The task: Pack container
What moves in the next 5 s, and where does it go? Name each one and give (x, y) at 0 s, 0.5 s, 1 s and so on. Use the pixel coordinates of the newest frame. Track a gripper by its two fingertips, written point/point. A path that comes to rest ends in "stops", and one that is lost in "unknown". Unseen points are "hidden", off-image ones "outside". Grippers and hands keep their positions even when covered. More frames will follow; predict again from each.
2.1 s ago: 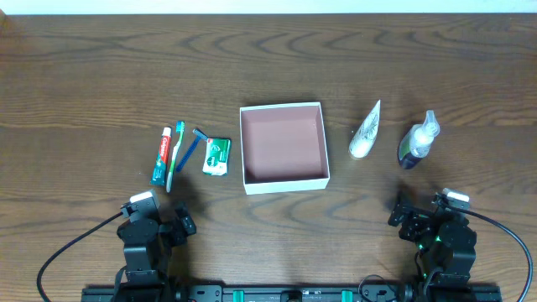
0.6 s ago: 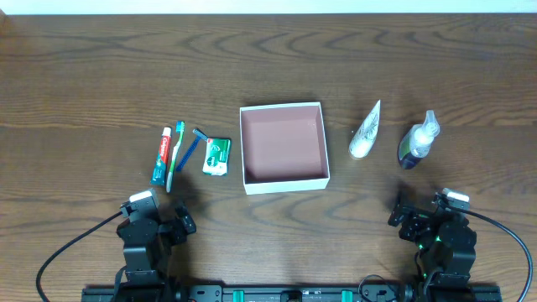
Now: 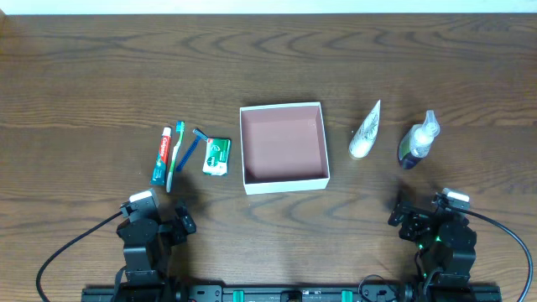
clear pump bottle: (418, 141) (418, 141) (418, 141) (418, 141) (417, 141) (417, 141) (421, 137) (425, 105) (365, 104) (312, 121) (307, 127)
right gripper: (400, 194)/(449, 200) (415, 156)/(469, 162) (424, 117)/(477, 126) (419, 114)/(460, 123) (414, 117)/(445, 124) (415, 122)/(437, 128) (421, 124)/(439, 130) (429, 105)/(443, 98) (365, 100)/(380, 96) (307, 108)/(324, 111) (306, 105)/(331, 106)

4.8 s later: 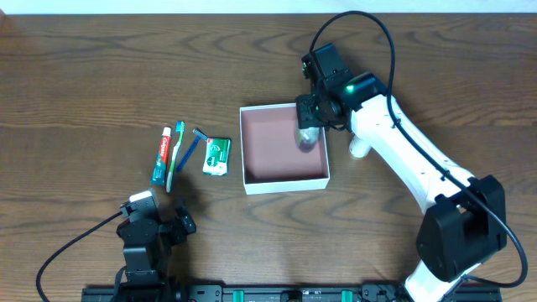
white cream tube: (365, 133) (365, 133) (365, 133) (370, 132) (370, 126) (333, 144) (320, 150) (315, 151) stops
left gripper: (126, 206)/(180, 204) (126, 206)/(180, 204) (126, 206)/(180, 204) (126, 206)/(180, 204) (126, 206)/(180, 204) (126, 206)/(180, 204) (126, 206)/(180, 204) (126, 206)/(180, 204) (126, 205)/(181, 202) (125, 198)/(183, 191) (122, 177)/(180, 169)
right gripper: (302, 112)/(319, 112) (309, 98)/(345, 98) (378, 107)/(415, 112) (374, 112)/(389, 115) (387, 115)/(392, 108) (346, 125)/(354, 126) (328, 127)/(341, 131) (349, 110)/(378, 114) (406, 88)/(441, 103) (427, 86)/(461, 106) (440, 85)/(472, 107)

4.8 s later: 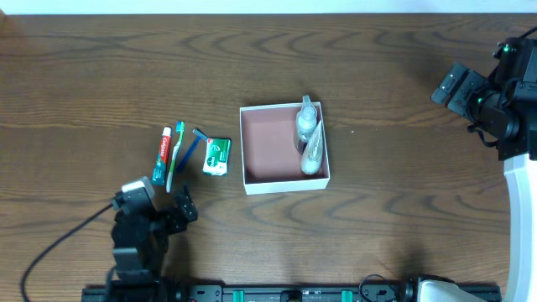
Colgate toothpaste tube: (161, 157) (161, 157) (161, 157) (161, 157) (157, 157) (171, 137) (233, 137) (264, 146) (263, 150) stops
left gripper: (122, 192)/(184, 185) (120, 146)/(172, 139) (138, 136)/(173, 133) (152, 140)/(173, 139) (152, 141)/(165, 140) (167, 124)/(176, 124) (229, 124)/(239, 125) (261, 132)/(272, 134) (261, 136)/(271, 139) (208, 126)/(228, 129) (167, 134)/(183, 135)

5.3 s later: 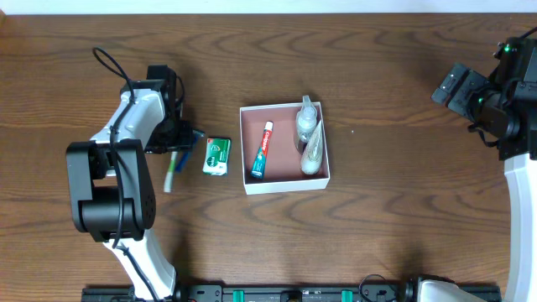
green and white toothbrush: (174, 156) (170, 154) (175, 159) (175, 159) (175, 159) (174, 160) (174, 162) (191, 142) (256, 135) (274, 145) (282, 148)
left gripper: (175, 138)/(186, 138) (176, 138)/(182, 139) (170, 140)/(181, 141) (154, 112)/(175, 112) (167, 129)/(184, 130) (169, 135)/(182, 136) (166, 139)/(174, 139) (182, 119)/(188, 119) (253, 118)/(260, 120) (272, 130)/(279, 132) (270, 131)/(281, 135)

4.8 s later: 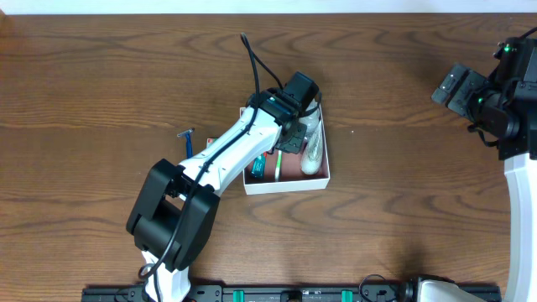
blue razor: (189, 151) hidden (189, 151) (189, 151) (189, 151) (188, 155) (221, 136) (256, 140) (268, 157) (270, 164) (270, 168)
left gripper: (281, 137)/(289, 139) (253, 123)/(269, 127) (176, 116)/(196, 117) (179, 130)/(197, 131) (181, 134)/(196, 134) (184, 138)/(193, 138) (218, 123)/(225, 123) (254, 125)/(261, 126) (255, 126)/(270, 130) (220, 126)/(240, 130) (195, 135)/(220, 138)

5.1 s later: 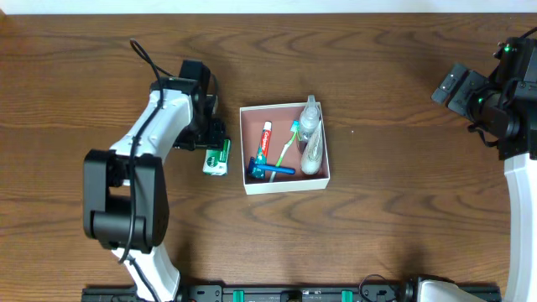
green and white soap packet: (216, 156) (214, 157) (211, 148) (248, 130) (265, 142) (273, 148) stops
left gripper: (197, 137)/(225, 140) (202, 143)/(227, 145) (199, 133)/(224, 135) (235, 119)/(262, 123) (254, 131)/(279, 135) (232, 116)/(269, 117) (195, 121)/(241, 120) (152, 146)/(205, 143) (110, 170)/(168, 167) (122, 195)/(179, 192) (130, 206)/(186, 201)

